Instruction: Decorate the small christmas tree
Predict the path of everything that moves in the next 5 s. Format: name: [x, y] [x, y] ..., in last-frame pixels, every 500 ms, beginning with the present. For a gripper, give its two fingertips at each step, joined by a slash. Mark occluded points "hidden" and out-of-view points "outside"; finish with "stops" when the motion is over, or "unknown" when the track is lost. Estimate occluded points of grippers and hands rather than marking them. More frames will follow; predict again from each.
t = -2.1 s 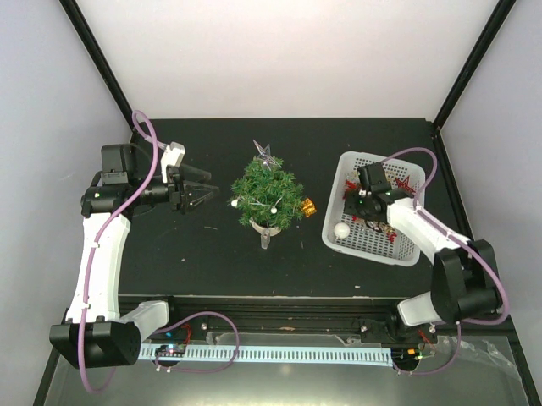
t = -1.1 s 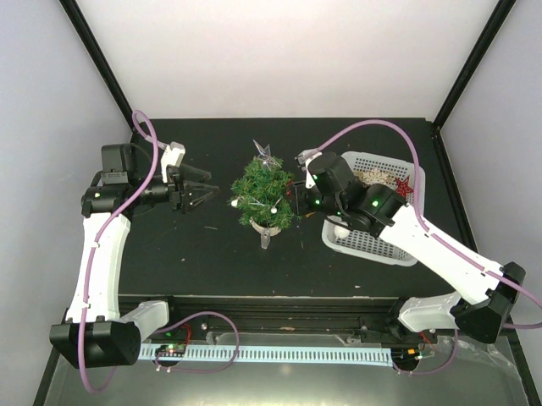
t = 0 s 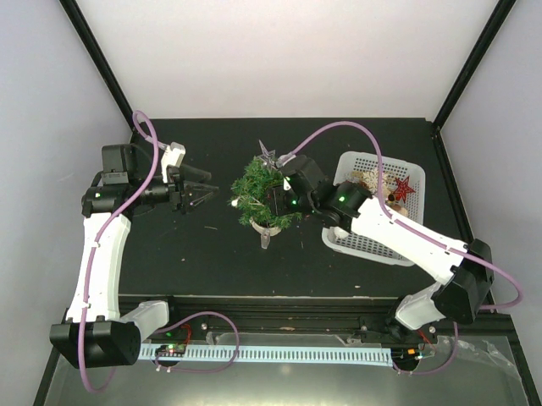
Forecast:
right gripper: [270, 189]/[270, 197] [269, 188]/[269, 198] [271, 186]/[271, 201] [278, 184]/[278, 202] [273, 188]/[274, 203] [276, 186]/[277, 203] [294, 189]/[294, 206] [357, 204]/[353, 218] [366, 203]/[362, 215] [367, 202]/[365, 212] [369, 201]/[367, 211]

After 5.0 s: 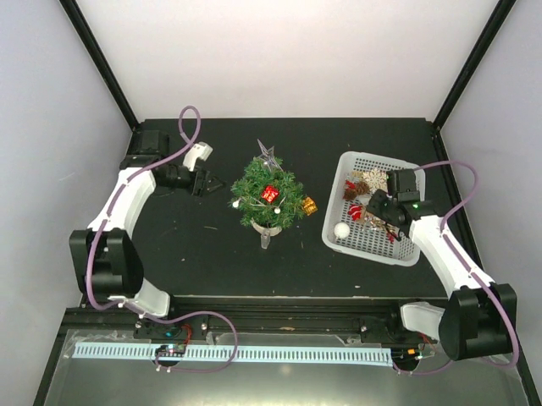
red gift box ornament: [269, 194] [269, 194] [270, 194] [277, 194] [282, 194] stops
left gripper: [220, 180]/[225, 184] [240, 178]/[241, 182] [240, 191]/[238, 201] [245, 202]/[241, 213] [246, 215]/[242, 225] [238, 222]/[236, 229] [227, 222]/[229, 227] stops
right gripper: [369, 201]/[367, 211] [367, 204]/[365, 215] [367, 206]/[364, 217] [366, 205]/[362, 218] [363, 202]/[360, 214] [351, 184]/[348, 194] [359, 188]/[356, 199] [363, 202]/[362, 212] [364, 207]/[367, 216] [367, 211]/[370, 217] [364, 207]/[367, 212]

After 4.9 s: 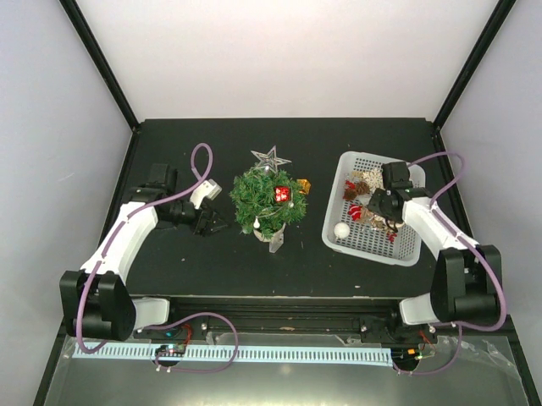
small silver ornament: [369, 217] [354, 208] [319, 209] hidden hidden hidden hidden hidden hidden hidden hidden
right gripper: [368, 209]/[371, 213] [354, 202]/[356, 207] [310, 206]/[312, 213] [263, 216]/[266, 220] [258, 213]/[263, 216] [273, 219]/[277, 222] [272, 219]/[276, 222] [275, 206]/[279, 210] [276, 203]/[280, 206] [276, 203]/[280, 206] [274, 195]/[280, 198]

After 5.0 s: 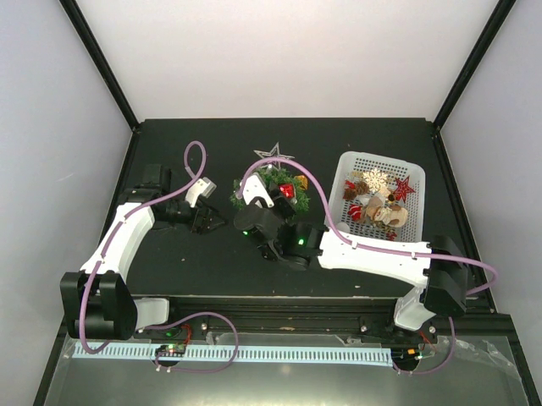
red santa ornament: [356, 212] [356, 212] [356, 212] [356, 212] [356, 212] [356, 212] [356, 212] [356, 212] [352, 216] [327, 239] [303, 262]
left gripper: [224, 220]/[227, 223] [224, 219]/[227, 223] [224, 219]/[227, 222] [223, 219]/[225, 222] [221, 218]/[224, 222] [220, 218]/[223, 222] [219, 219]/[222, 223] [218, 218]/[221, 222] [219, 219]/[222, 223] [234, 229]/[236, 235] [248, 239]/[249, 246]
right gripper: [274, 195]/[279, 197] [262, 198]/[286, 198] [252, 201]/[295, 198] [287, 198]/[329, 203] [362, 192]/[363, 208] [367, 203]/[364, 214] [359, 211]/[356, 224] [352, 203]/[352, 214] [349, 213]/[352, 220] [329, 238]/[331, 244] [310, 262]/[310, 269]

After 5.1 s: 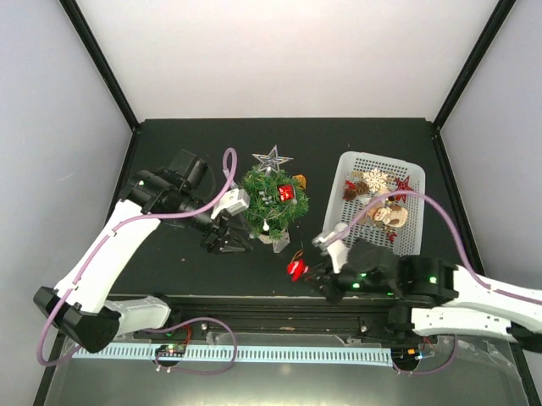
red santa ornament: [296, 268] [274, 260] [265, 253] [263, 253] [259, 257] [259, 260] [260, 272] [261, 275] [262, 272] [264, 268] [264, 268]
left gripper: [252, 242]/[252, 250] [260, 249]/[257, 263] [261, 247]/[256, 263] [262, 248]/[255, 259] [261, 250]/[257, 256] [260, 252]/[256, 258] [259, 263]/[256, 268] [260, 266]/[256, 271] [261, 263]/[256, 274] [263, 258]/[255, 277] [263, 257]/[255, 276]
right gripper: [305, 269]/[304, 275] [282, 263]/[281, 269] [273, 255]/[272, 262] [271, 256]/[269, 263] [265, 259]/[263, 265] [264, 260]/[263, 265] [265, 259]/[265, 264] [261, 261]/[263, 266] [261, 261]/[263, 266] stops

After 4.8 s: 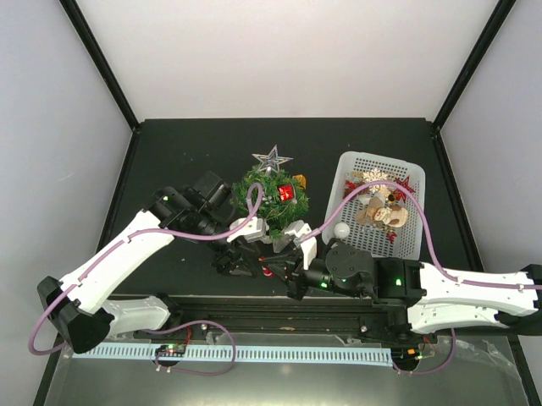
red santa ornament: [265, 267] [261, 268] [260, 267] [258, 270] [258, 271] [258, 274] [255, 273] [254, 273] [252, 268] [250, 258] [249, 248]
left gripper: [263, 257]/[255, 276] [263, 256]/[255, 276] [261, 257]/[254, 278] [261, 257]/[253, 279] [259, 259]/[252, 281] [257, 265]/[250, 284] [255, 268]/[249, 284] [255, 270]/[252, 278] [256, 266]/[253, 270] [252, 254]/[250, 258] [249, 241]/[246, 246]
right gripper: [260, 258]/[262, 262] [258, 258]/[260, 262] [258, 257]/[260, 261] [257, 260]/[258, 264] [257, 260]/[258, 265] [256, 261]/[257, 265] [253, 264]/[255, 268] [252, 266]/[254, 270] [259, 266]/[261, 272] [268, 262]/[271, 269] [277, 258]/[282, 266]

